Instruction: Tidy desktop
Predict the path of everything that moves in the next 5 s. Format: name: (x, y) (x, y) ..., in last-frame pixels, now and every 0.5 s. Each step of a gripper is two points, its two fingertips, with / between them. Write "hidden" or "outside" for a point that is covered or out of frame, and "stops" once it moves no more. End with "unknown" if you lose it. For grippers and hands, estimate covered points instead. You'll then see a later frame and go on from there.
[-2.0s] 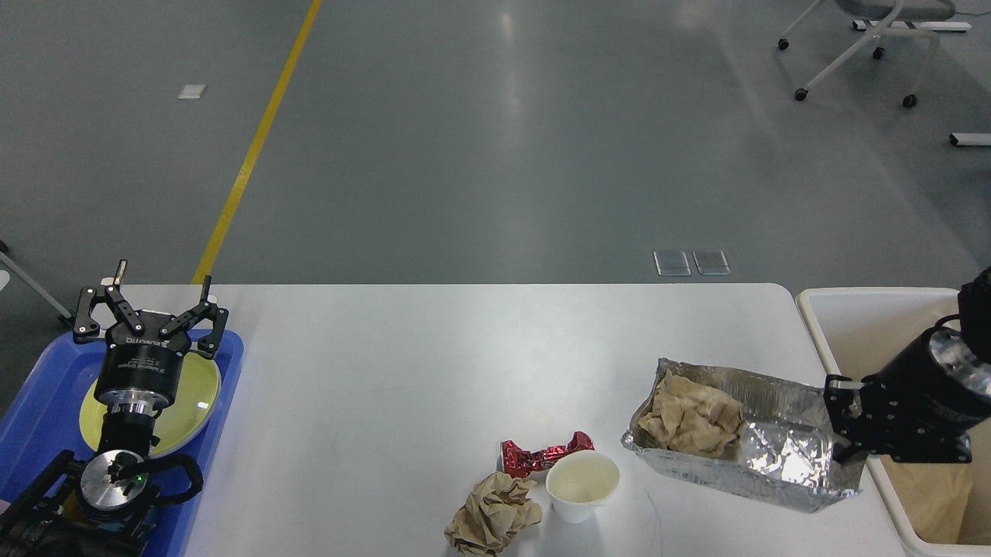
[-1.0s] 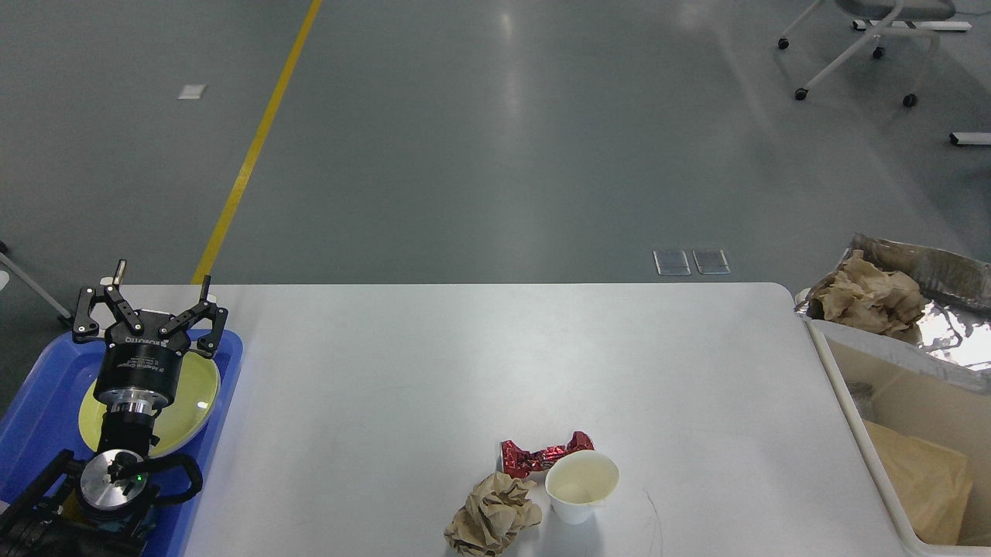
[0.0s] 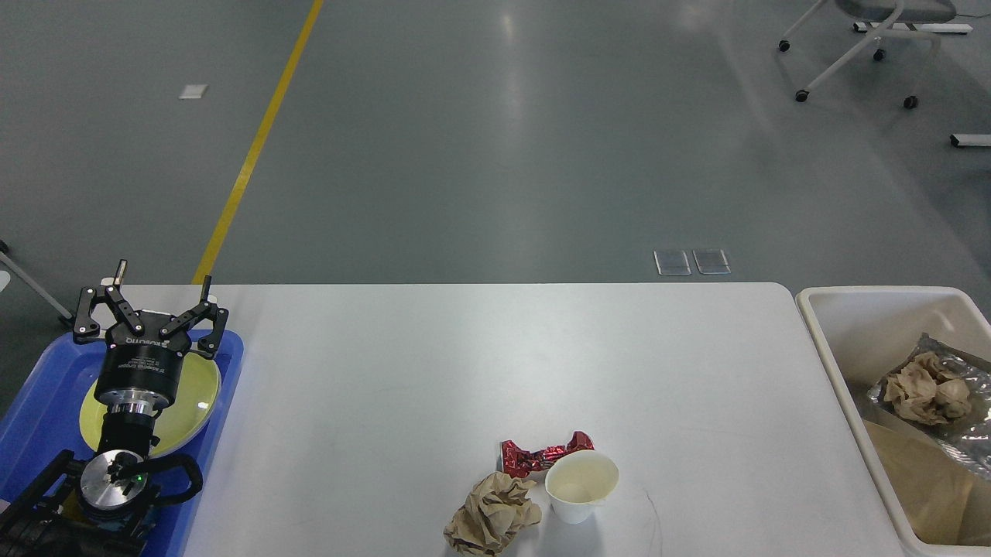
aluminium foil tray: (960, 410) (938, 480) (929, 507) (929, 507) (929, 507) (929, 507) (929, 507) (929, 507) (929, 507) (929, 507) hidden
robot's right gripper: outside outside (982, 430)/outside (893, 351)/(963, 379) (771, 332)/(852, 339) (671, 296)/(764, 299) (635, 325)/(726, 325) (453, 425)/(530, 401) (442, 501)/(506, 478) (450, 509)/(511, 483) (462, 522)/(507, 495)

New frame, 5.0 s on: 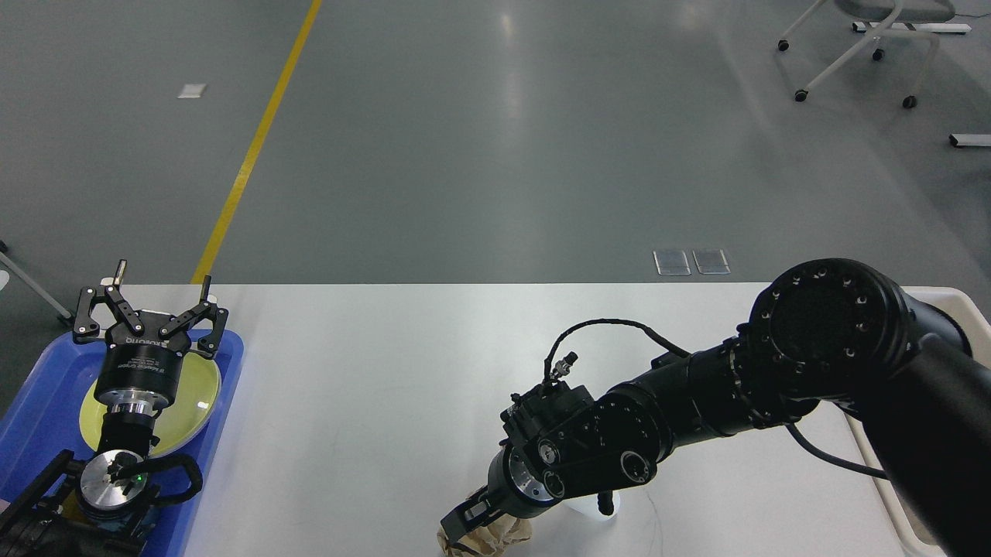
crumpled brown paper ball: (486, 529) (492, 535) (499, 535) (541, 469) (692, 347) (862, 297) (971, 356) (966, 408) (960, 459) hidden hidden
white paper cup: (585, 487) (585, 504) (588, 514) (598, 520) (596, 513) (597, 515) (593, 511) (595, 514) stops
robot's right gripper: (461, 523)/(508, 494) (499, 531)/(499, 531) (499, 528)/(499, 528) (544, 466)/(544, 466) (691, 314)/(691, 314) (833, 265)/(833, 265) outside outside (942, 450)/outside (943, 437)/outside (930, 375)/outside

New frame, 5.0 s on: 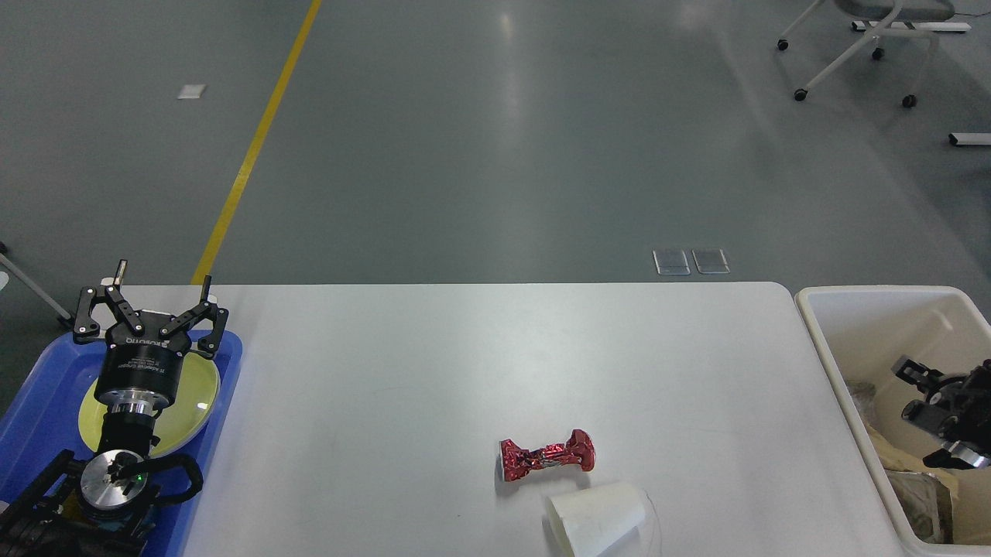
white paper cup: (598, 518) (596, 516) (598, 518) (595, 515) (597, 518) (595, 516) (596, 518) (596, 517) (593, 520) (593, 526) (621, 503)
robot's right gripper: (926, 370)/outside (811, 299)/(888, 304) (730, 343)/(820, 334) (726, 341)/(826, 336) (643, 329)/(728, 377) (634, 411)/(699, 477) (590, 478)/(642, 540) (559, 486)/(597, 549) (576, 513)/(589, 537) (587, 524)/(587, 524) (617, 501)/(617, 501)

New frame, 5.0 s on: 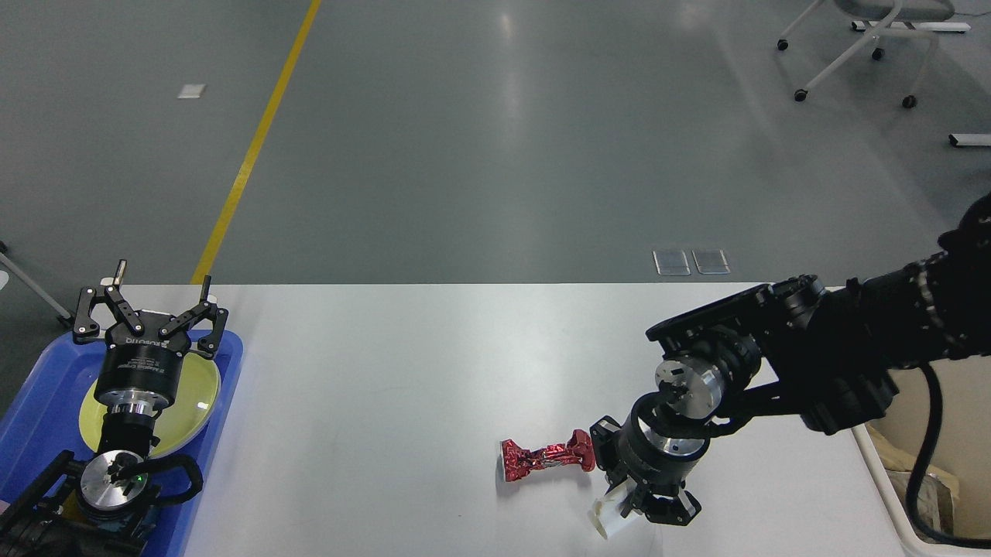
white paper cup: (621, 503) (665, 462) (762, 380) (905, 390) (989, 417) (974, 412) (957, 421) hidden hidden hidden hidden
robot's right gripper: (617, 501)/(617, 501) (652, 464)/(652, 464) (742, 362)/(742, 362) (932, 344)/(932, 344) outside (950, 433)/(950, 433) (912, 433)/(968, 457) (903, 424)/(974, 457) (917, 353)/(989, 383) (795, 292)/(877, 292) (754, 284)/(852, 277)

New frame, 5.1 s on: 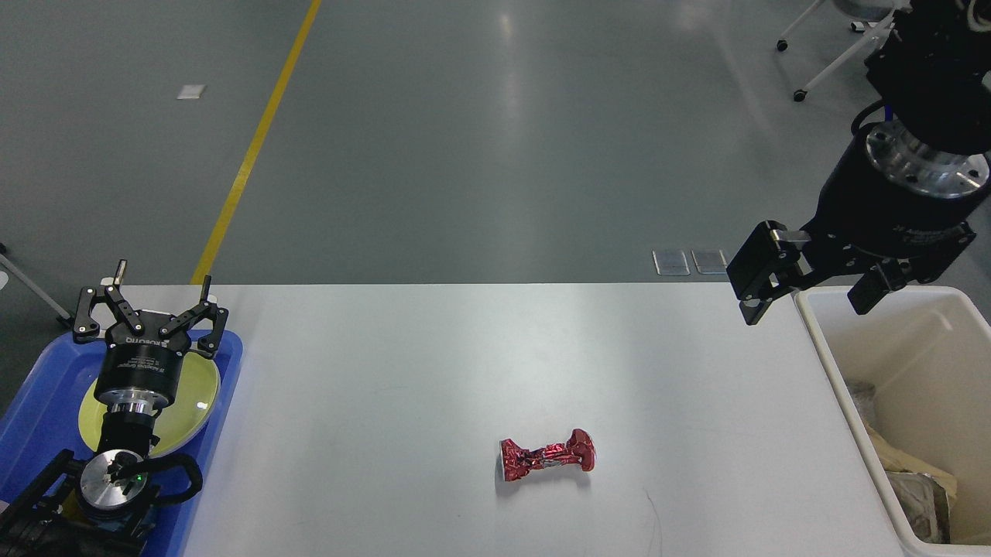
crushed red can: (548, 456) (548, 456) (548, 456) (548, 456) (548, 456) (548, 457) (548, 459) (560, 452) (640, 426) (760, 341) (797, 319)
robot's right gripper: (748, 309)/(848, 299) (708, 306)/(805, 307) (604, 320)/(661, 384) (548, 391)/(584, 452) (538, 419)/(564, 480) (536, 449)/(544, 474) (542, 462)/(542, 462) (546, 453)/(546, 453) (643, 424)/(643, 424) (779, 311)/(779, 311) (787, 300)/(787, 300)

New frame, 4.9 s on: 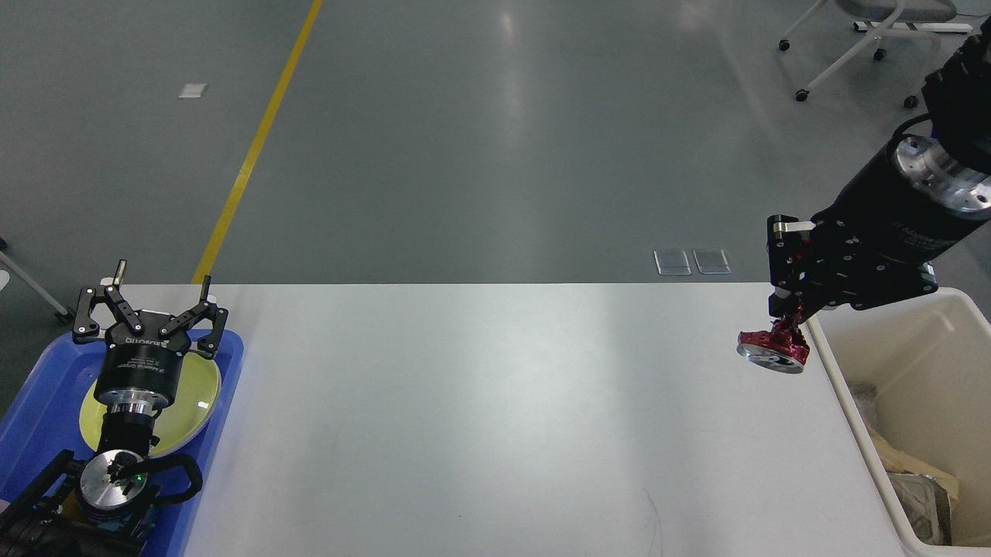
crushed red can: (783, 328) (851, 282) (928, 349) (940, 412) (946, 435) (921, 435) hidden hidden hidden hidden hidden
robot's right gripper: (781, 306)/(781, 306) (853, 264)/(853, 264) (935, 335)/(935, 335) (945, 411)/(945, 411) (935, 433)/outside (943, 423)/outside (970, 326)/outside (903, 218)/(873, 276) (825, 205)/(765, 246) (801, 235)/(745, 274) (789, 254)/(735, 292)

